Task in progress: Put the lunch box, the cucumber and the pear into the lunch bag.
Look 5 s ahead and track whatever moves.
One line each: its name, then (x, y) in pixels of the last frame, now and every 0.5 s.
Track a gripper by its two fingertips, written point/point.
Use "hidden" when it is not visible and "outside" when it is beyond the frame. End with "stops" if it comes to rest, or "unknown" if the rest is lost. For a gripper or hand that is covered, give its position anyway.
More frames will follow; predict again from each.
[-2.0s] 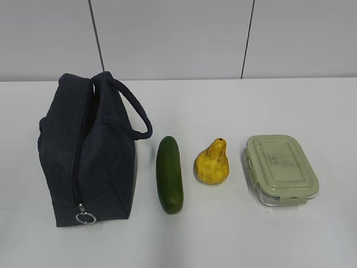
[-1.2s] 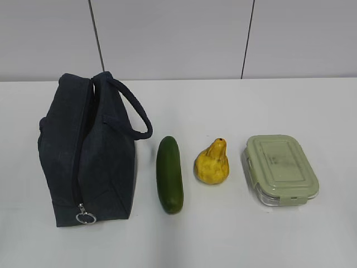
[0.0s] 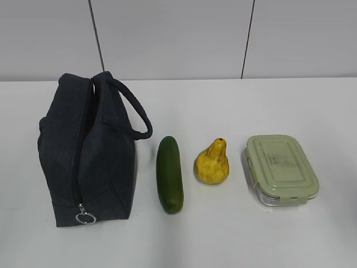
robot's right gripper: outside outside (315, 112)/(345, 112) (288, 107)/(313, 112) (315, 117)/(336, 124) (312, 145)/(330, 151) (317, 130)/(331, 135) (317, 129)/(333, 137) (318, 134)/(335, 143) (309, 145)/(324, 155) (303, 147)/(319, 157)

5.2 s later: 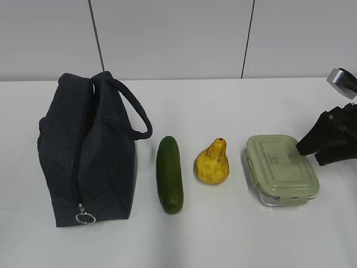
robot's right gripper: (300, 152)/(317, 160) (298, 162)/(315, 171) (294, 156)/(309, 164) (287, 162)/(301, 172) (287, 162)/(299, 170) (287, 162)/(296, 168) stops

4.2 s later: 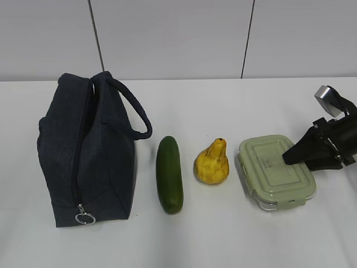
dark blue lunch bag: (88, 153) (88, 153) (88, 153) (88, 153) (98, 149) (108, 145) (117, 142) (115, 142) (113, 143) (114, 141) (114, 127)
green lidded lunch box: (276, 172) (276, 172) (276, 172) (276, 172) (276, 171) (275, 171) (275, 170) (276, 159) (277, 146) (277, 133) (277, 133)
robot's left gripper: outside outside outside/(11, 98) (37, 114)/(53, 108) (53, 124)/(58, 123) (56, 78)/(56, 78) (101, 101)/(101, 101) (104, 107)/(104, 107) (104, 106)/(104, 106) (106, 102)/(106, 102) (96, 90)/(96, 90)
robot's right gripper: (287, 161)/(295, 168) (287, 161)/(295, 168) (287, 161)/(295, 167) (287, 161)/(295, 167) (287, 161)/(295, 167) (286, 160)/(295, 167) (285, 159)/(294, 165) (284, 155)/(292, 162) (288, 136)/(296, 142) (288, 124)/(296, 130) (288, 123)/(296, 130)

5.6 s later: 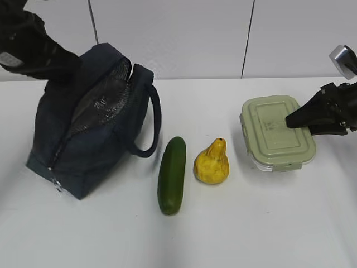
dark blue lunch bag: (90, 121) (102, 129) (109, 134) (120, 130) (124, 131) (125, 131) (125, 131) (138, 129) (131, 117) (134, 115) (137, 114)
green lidded lunch box: (277, 133) (277, 131) (275, 129) (273, 119) (267, 102) (224, 90) (199, 65) (187, 73) (193, 89) (184, 91) (175, 94)
robot's left gripper: (70, 80)/(70, 80) (78, 81)/(78, 82) (116, 98)/(116, 98) (132, 93)/(132, 93) (143, 95)/(143, 95) (143, 95)/(144, 95) (144, 92)/(144, 92) (142, 79)/(142, 79) (140, 72)/(140, 72) (143, 63)/(143, 63) (150, 55)/(151, 55)
robot's right gripper: (288, 123)/(296, 130) (288, 123)/(296, 130) (286, 120)/(294, 127) (284, 110)/(292, 118) (280, 93)/(287, 100) (235, 82)/(242, 90) (213, 56)/(220, 66) (199, 63)/(207, 71) (205, 77)/(213, 84) (200, 83)/(209, 89) (195, 81)/(205, 88)

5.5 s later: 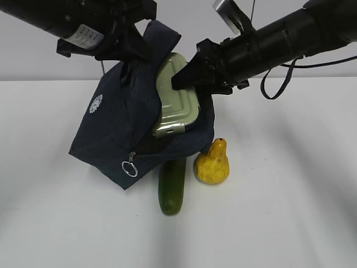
dark blue lunch bag: (141, 112) (144, 107) (147, 105) (154, 113) (161, 132) (154, 137) (140, 138) (125, 140) (119, 140) stops
green lidded lunch box: (165, 96) (161, 101) (159, 106) (164, 114) (164, 136) (158, 147) (143, 147) (129, 146) (124, 145) stops
green cucumber: (172, 176) (172, 176) (172, 176) (172, 177) (177, 185) (183, 192) stops
yellow pear: (212, 164) (212, 164) (212, 164) (212, 164) (215, 164) (221, 165) stops
robot's left gripper: (151, 58)/(151, 58) (157, 60)/(157, 60) (172, 55)/(172, 55) (172, 56)/(172, 56) (164, 70)/(164, 70) (147, 73)/(147, 73) (118, 71)/(118, 71) (109, 86)/(109, 86) (104, 96)/(104, 96) (102, 90)/(102, 90) (102, 91)/(102, 91)
robot's right gripper: (174, 84)/(186, 90) (170, 86)/(181, 93) (166, 89)/(177, 94) (169, 95)/(183, 100) (168, 98)/(185, 103) (173, 108)/(190, 111) (177, 108)/(187, 110) (195, 95)/(206, 95) (230, 109)/(246, 105) (223, 130)/(239, 124) (220, 147)/(237, 142)

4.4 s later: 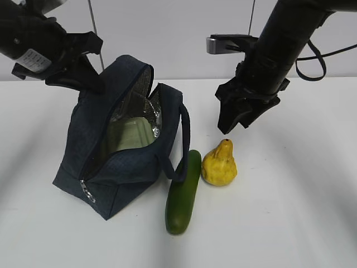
yellow pear: (219, 165) (219, 165) (217, 165) (217, 165) (218, 165) (216, 166) (217, 164) (219, 152) (214, 129) (187, 96) (164, 80)
robot's right gripper: (222, 128)/(239, 123) (221, 146)/(238, 141) (213, 159)/(229, 153) (213, 158)/(229, 152) (208, 154)/(227, 147) (214, 153)/(224, 150) (216, 154)/(224, 152) (220, 141)/(228, 137) (220, 118)/(228, 115) (197, 84)/(206, 83) (174, 56)/(183, 57)

